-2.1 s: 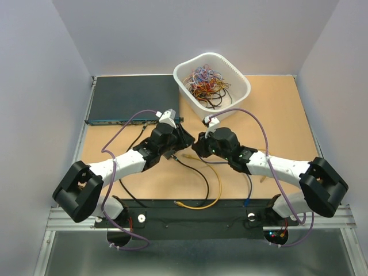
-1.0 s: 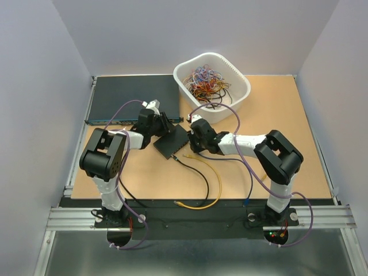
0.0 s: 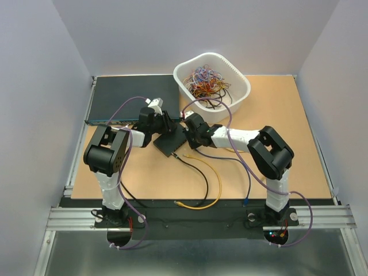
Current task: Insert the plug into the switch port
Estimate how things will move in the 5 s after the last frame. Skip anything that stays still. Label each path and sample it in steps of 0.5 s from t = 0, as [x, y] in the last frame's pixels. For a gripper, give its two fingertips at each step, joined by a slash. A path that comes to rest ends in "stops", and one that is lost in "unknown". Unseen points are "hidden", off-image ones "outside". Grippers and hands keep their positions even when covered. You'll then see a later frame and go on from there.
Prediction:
small black network switch: [171, 140] [170, 139] [174, 141] [178, 144] [181, 145] [185, 146] [190, 149] [189, 150] [183, 148] [176, 144] [175, 147]
blue ethernet cable: [236, 159] [235, 159] [238, 159] [242, 159] [245, 160] [247, 161] [252, 162] [251, 162] [247, 161] [242, 161] [241, 160]
yellow ethernet cable: [220, 188] [220, 188] [220, 188] [220, 188] [222, 190] [223, 192] [226, 195] stops
black ethernet cable: [166, 179] [165, 178] [166, 179] [168, 180] [169, 180] [171, 181] [173, 182] [173, 182] [171, 181] stops
robot's left gripper: [172, 126]/[177, 125] [173, 124]/[177, 124] [176, 123]/[181, 124] [182, 128]/[187, 129] [187, 130]/[192, 130] [188, 130]/[193, 130] [194, 134]/[200, 135] [192, 134]/[198, 135] [184, 130]/[189, 131] [180, 129]/[186, 129] [180, 130]/[185, 130]
robot's right gripper: [189, 145]/[191, 144] [190, 142]/[192, 142] [191, 143]/[193, 142] [197, 148]/[199, 147] [202, 148]/[203, 147] [202, 148]/[204, 147] [207, 151]/[209, 149] [205, 151]/[207, 150] [195, 147]/[196, 146] [193, 146]/[194, 145] [187, 131]/[194, 126]

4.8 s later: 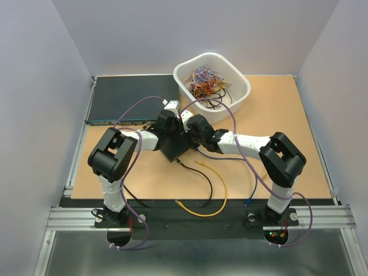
yellow ethernet cable: [226, 196] [226, 196] [226, 196] [226, 196] [226, 196] [219, 196] [213, 196] [213, 195] [213, 193] [213, 193] [213, 196]
robot's left gripper: [180, 129]/[186, 130] [176, 132]/[183, 132] [166, 135]/[174, 135] [163, 137]/[172, 136] [163, 136]/[171, 136] [164, 137]/[171, 136] [169, 130]/[175, 130] [182, 137]/[187, 138] [185, 138]/[190, 138] [182, 135]/[188, 134] [168, 131]/[174, 130]
robot's right gripper: [188, 141]/[192, 137] [196, 140]/[204, 135] [200, 160]/[209, 156] [198, 162]/[206, 157] [197, 167]/[205, 162] [199, 164]/[200, 164] [198, 149]/[199, 148] [197, 151]/[197, 150] [197, 148]/[198, 148] [198, 146]/[199, 145] [199, 152]/[200, 152]

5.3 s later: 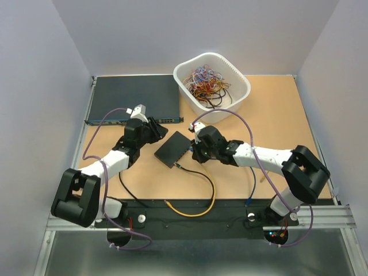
blue ethernet cable: [240, 161] [240, 161] [240, 161] [240, 161] [238, 159] [239, 159] [240, 159] [242, 159] [244, 160] [246, 160] [247, 160]
robot's left gripper: [162, 131]/[167, 129] [162, 139]/[167, 137] [164, 141]/[169, 139] [164, 140]/[169, 138] [164, 139]/[169, 137] [165, 138]/[169, 137] [168, 137]/[173, 136] [171, 137]/[175, 136] [174, 138]/[179, 138] [175, 141]/[180, 140] [177, 141]/[182, 140]
robot's right gripper: [193, 157]/[193, 157] [189, 165]/[189, 165] [186, 164]/[186, 163] [185, 162]/[186, 162] [184, 161]/[184, 160] [184, 160]/[184, 160] [184, 160]/[185, 159] [186, 159]/[186, 159] [189, 160]/[189, 160] [191, 161]/[192, 160] [191, 162]/[191, 162]

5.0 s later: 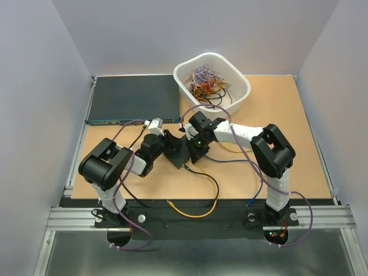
yellow ethernet cable: [216, 200] [215, 199] [218, 196] [220, 193] stops
yellow ethernet cable: [248, 151] [248, 151] [248, 151] [248, 151] [248, 151] [248, 151] [234, 150] [223, 152] stops
robot's left gripper: [177, 141]/[182, 140] [177, 138]/[182, 138] [169, 143]/[174, 142] [168, 141]/[172, 140] [167, 139]/[172, 138] [167, 139]/[172, 138] [167, 134]/[172, 134] [180, 136]/[184, 137] [183, 136]/[187, 137] [187, 137]/[191, 137] [186, 134]/[190, 134]
robot's right gripper: [191, 162]/[191, 162] [190, 161]/[191, 160] [188, 157]/[192, 154] [195, 143]/[204, 139] [213, 135]/[223, 133] [216, 133]/[217, 132] [207, 133]/[207, 133] [196, 142]/[196, 142] [195, 146]/[195, 146] [195, 142]/[195, 142] [197, 141]/[197, 141]

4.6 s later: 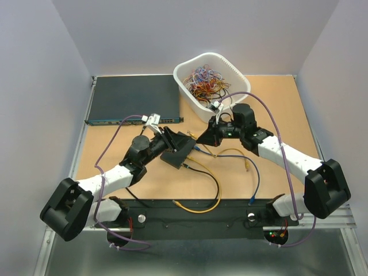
robot's left gripper: [186, 136]/[191, 136] [186, 134]/[191, 134] [189, 130]/[193, 129] [192, 128]/[193, 128] [195, 128]/[196, 129] [196, 143]/[197, 143] [194, 140]/[194, 141] [194, 140]/[195, 141] stops
robot's right gripper: [196, 142]/[196, 141] [196, 141]/[196, 141] [196, 142]/[196, 142] [196, 142]/[196, 142] [196, 147]/[199, 139] [196, 149]/[196, 145] [195, 150]/[195, 146] [194, 152]/[194, 149] stops

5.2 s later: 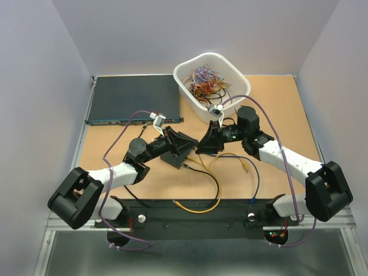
yellow ethernet cable: [216, 156] [216, 156] [216, 156] [232, 155] [239, 164] [240, 168] [238, 167] [236, 166] stops
robot's left gripper: [197, 140]/[198, 141] [197, 140]/[197, 140] [196, 139]/[197, 140] [173, 118]/[180, 123] [157, 129]/[166, 126] [161, 132]/[168, 129] [166, 134]/[171, 132] [169, 131]/[173, 130] stops
robot's right gripper: [195, 153]/[195, 150] [195, 153]/[195, 151] [194, 151]/[194, 150] [197, 148]/[197, 147] [197, 158]/[198, 157] [200, 155]/[201, 154] [197, 154]/[198, 154] [193, 154]/[194, 153] stops

